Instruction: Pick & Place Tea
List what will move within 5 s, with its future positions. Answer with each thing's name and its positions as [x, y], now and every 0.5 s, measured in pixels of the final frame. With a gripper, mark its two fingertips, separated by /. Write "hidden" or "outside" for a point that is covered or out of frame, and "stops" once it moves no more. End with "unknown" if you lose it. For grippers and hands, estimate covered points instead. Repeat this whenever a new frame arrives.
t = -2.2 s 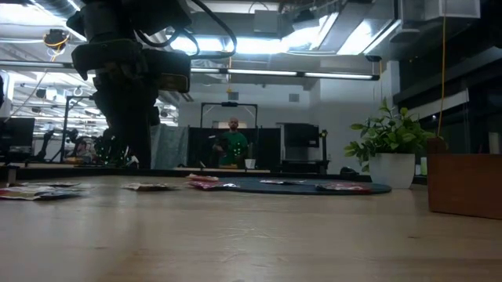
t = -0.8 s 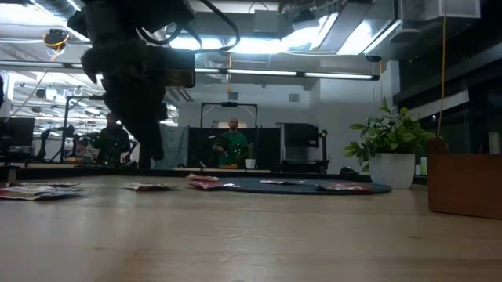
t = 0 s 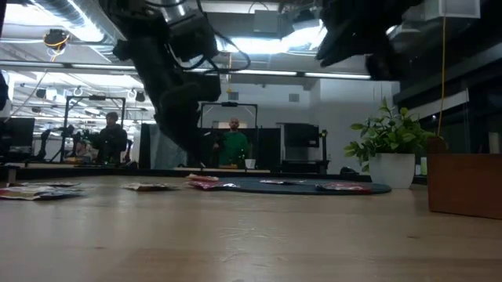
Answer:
red tea packet: [213, 186] [222, 186] [229, 186] [231, 186] [232, 186] [233, 185] [227, 159] [221, 127] [216, 102] [215, 88] [214, 75]
red and green tea packet: [282, 183] [286, 183] [290, 183] stops
plant in white pot: [391, 147] [395, 147] [399, 147] stops
red patterned tea packet: [343, 187] [348, 187] [354, 187] [356, 187] stops
robot's left gripper: [201, 162]/[201, 162] [199, 192]/[199, 192] [207, 191]/[207, 191] [215, 188]/[215, 188] [217, 187]/[217, 187] [220, 185]/[220, 184] [206, 126]/[206, 126] [194, 71]/[195, 71] [190, 64]/[196, 56] [195, 75]/[206, 62] [209, 64]/[217, 50]
robot's right gripper: [317, 62]/[320, 68] [288, 81]/[296, 95] [256, 150]/[266, 161] [253, 179]/[263, 191] [249, 177]/[257, 186] [252, 182]/[253, 183] [245, 169]/[245, 169] [230, 127]/[230, 127] [225, 83]/[225, 83] [221, 68]/[221, 68] [219, 64]/[219, 64]

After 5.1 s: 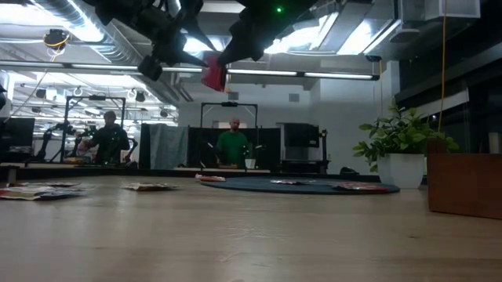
red tea packet: [214, 72] [219, 71] [221, 71] [218, 73] [213, 51] [209, 17] hidden hidden hidden hidden hidden
robot's left gripper: [207, 65]/[216, 51] [208, 66]/[213, 59] [211, 62]/[211, 62] [205, 68]/[205, 68] [206, 45]/[206, 45] outside outside outside outside outside outside
robot's right gripper: [219, 64]/[219, 64] [217, 61]/[217, 61] [216, 61]/[217, 60] [212, 58]/[218, 66] [226, 42]/[232, 58] outside/[220, 13] outside outside outside outside outside

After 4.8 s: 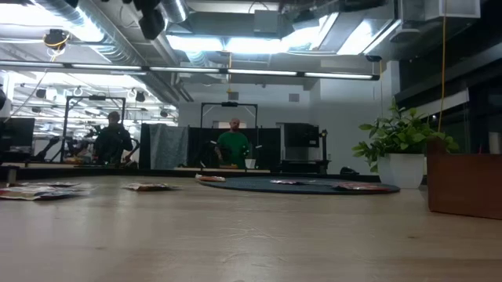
robot's left gripper: outside outside outside outside outside outside outside outside [205, 29]/[205, 29] [237, 69]/[237, 69] [270, 103]/[270, 103]
robot's right gripper: outside outside outside outside outside outside outside [499, 57]/outside [313, 99]/[324, 110] [296, 112]/[305, 120] [302, 122]/[310, 127]

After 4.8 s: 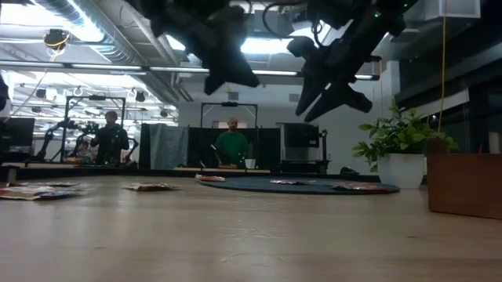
orange tea packet: [210, 178] [210, 178] [211, 178] [212, 178] [211, 178] [203, 178] [198, 179] stops
red patterned tea packet: [358, 187] [358, 187] [361, 187] [363, 187] [362, 187] [357, 188] [359, 190] [364, 191] [367, 191] [368, 191] [375, 191]
robot's left gripper: [259, 86]/[259, 86] [276, 132]/[276, 132] [283, 168]/[283, 168] [280, 186]/[280, 186] [279, 189]/[279, 189] [267, 197]/[267, 197] [261, 200]/[261, 200] [264, 201]/[264, 201] [265, 201]/[265, 201] [260, 202]/[260, 202] [270, 200]/[270, 200]
robot's right gripper: [297, 116]/[305, 123] [311, 130]/[319, 134] [312, 132]/[319, 136] [313, 137]/[321, 141] [309, 157]/[317, 165] [310, 157]/[318, 165] [309, 153]/[318, 163] [312, 170]/[321, 179] [307, 178]/[316, 187] [307, 178]/[316, 187] [307, 176]/[314, 184]

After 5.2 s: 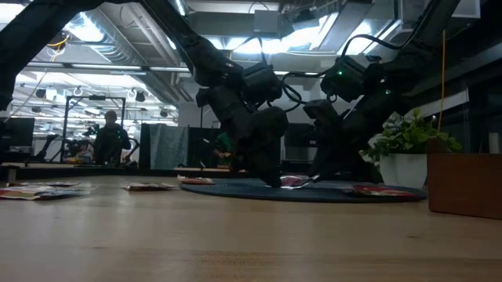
red and green tea packet: [290, 182] [282, 176] [261, 149] [241, 114] [237, 104] [235, 102] [232, 73] [238, 38] hidden hidden hidden
round blue placemat: [303, 190] [293, 190] [285, 190] stops
orange tea packet: [196, 180] [188, 180] [183, 180] stops
red patterned tea packet: [379, 191] [365, 191] [350, 191] stops
brown tea packet: [150, 187] [147, 187] [140, 187] stops
robot's left gripper: [270, 199]/[270, 199] [259, 179]/[259, 179] [246, 115]/[247, 113] [242, 98]/[243, 86] [240, 100]/[240, 90] [234, 98]/[234, 97] [224, 67]/[224, 66] [231, 8]/[231, 7] outside outside outside
robot's right gripper: [309, 178]/[312, 182] [304, 174]/[304, 174] [283, 143]/[283, 143] [259, 105]/[259, 105] [255, 94]/[255, 94] [254, 94]/[255, 95] [255, 88]/[259, 101] [228, 25]/[230, 41] outside outside outside

